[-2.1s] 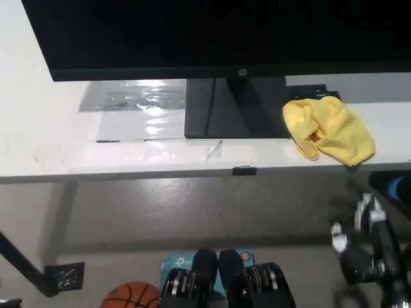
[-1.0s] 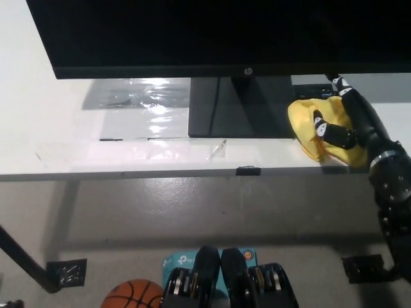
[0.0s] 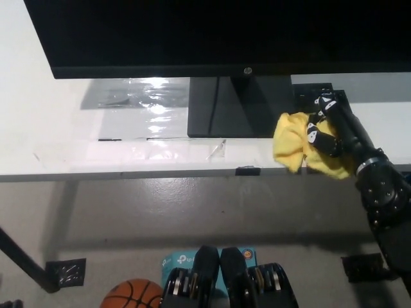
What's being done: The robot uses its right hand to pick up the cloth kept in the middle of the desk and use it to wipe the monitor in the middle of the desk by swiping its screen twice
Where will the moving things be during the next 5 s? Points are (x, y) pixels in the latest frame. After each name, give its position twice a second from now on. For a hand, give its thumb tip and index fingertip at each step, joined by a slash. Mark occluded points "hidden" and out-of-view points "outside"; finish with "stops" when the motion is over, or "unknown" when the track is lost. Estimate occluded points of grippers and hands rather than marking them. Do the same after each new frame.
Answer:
yellow cloth: (316, 144) (322, 153) (328, 156) (357, 107) (408, 41) hidden (385, 22) (327, 27) (188, 28) (126, 27) (207, 23)
right hand: (312, 117)/(315, 117) (317, 121)/(306, 122) (322, 132)/(315, 133) outside outside outside outside outside outside outside outside

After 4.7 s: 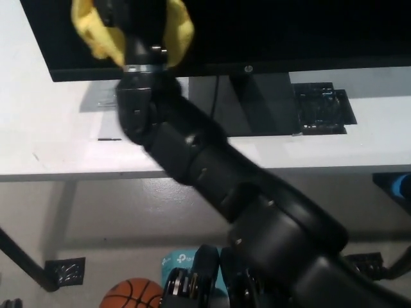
yellow cloth: (132, 27) (256, 21) (290, 25) (336, 31) (354, 34) (357, 39) (292, 44) (203, 42) (225, 48) (267, 98) (296, 140)
right hand: outside outside (255, 3)/(253, 2) (302, 9)/(295, 13) (323, 10)/(317, 13) (330, 11)/(324, 12) (266, 10)/(263, 6) (173, 8)/(168, 4) (194, 19)/(187, 17) (237, 76)/(230, 74) (272, 120)/(265, 119)

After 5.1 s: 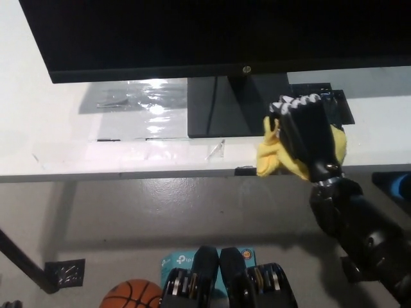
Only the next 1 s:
yellow cloth: (301, 148) (313, 136) (316, 131)
right hand: (279, 128)/(272, 128) (301, 113)/(295, 113) (308, 106)/(304, 99)

